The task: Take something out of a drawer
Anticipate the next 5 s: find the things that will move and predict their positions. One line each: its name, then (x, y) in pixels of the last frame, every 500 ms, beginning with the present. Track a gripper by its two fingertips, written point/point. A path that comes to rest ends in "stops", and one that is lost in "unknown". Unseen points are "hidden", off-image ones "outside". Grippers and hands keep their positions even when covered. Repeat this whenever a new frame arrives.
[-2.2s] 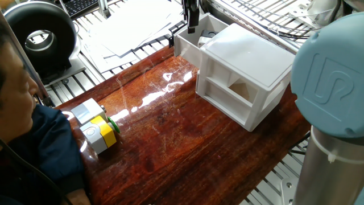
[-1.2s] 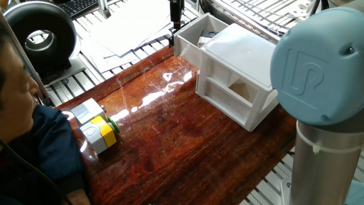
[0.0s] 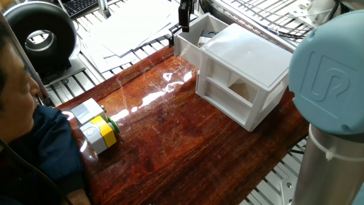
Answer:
gripper: (186, 30)/(191, 14) (186, 31)/(191, 14) (186, 31)/(192, 15) (183, 32)/(190, 16) (192, 35)/(199, 20) (198, 39)/(204, 24) (200, 40)/(206, 25) (200, 42)/(206, 28) (201, 42)/(206, 28) (201, 43)/(206, 29) (202, 42)/(206, 32)

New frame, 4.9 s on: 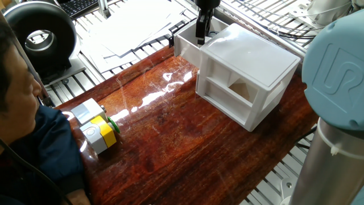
white and black box with red button: (209, 41) (210, 40) (208, 38) (206, 37) (204, 35) (202, 34) (204, 31) (204, 26) (201, 27) (193, 34) (178, 48)
gripper: (202, 42)/(206, 32) (205, 37)/(205, 37) (204, 35)/(204, 35) (196, 31)/(196, 31) (193, 29)/(193, 28) (194, 28)/(194, 28) (198, 25)/(198, 25) (195, 18)/(196, 18) (193, 17)/(193, 17) (185, 25)/(185, 25) (170, 38)/(170, 38)

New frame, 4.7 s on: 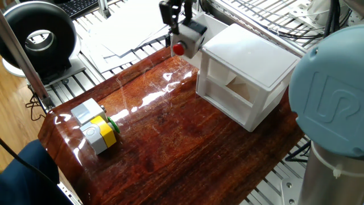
white and black box with red button: (189, 39) (171, 54) (155, 63) (151, 73) (150, 76) (149, 77) (148, 76) (147, 76) (147, 75) (146, 75) (144, 76)
gripper: (183, 27)/(183, 27) (165, 41)/(165, 41) (151, 50)/(151, 50) (147, 62)/(147, 62) (146, 64)/(147, 64) (145, 65)/(145, 65) (142, 66)/(143, 65) (140, 66)/(144, 63) (139, 67)/(146, 61) (136, 68)/(146, 58) (133, 68)/(145, 57)

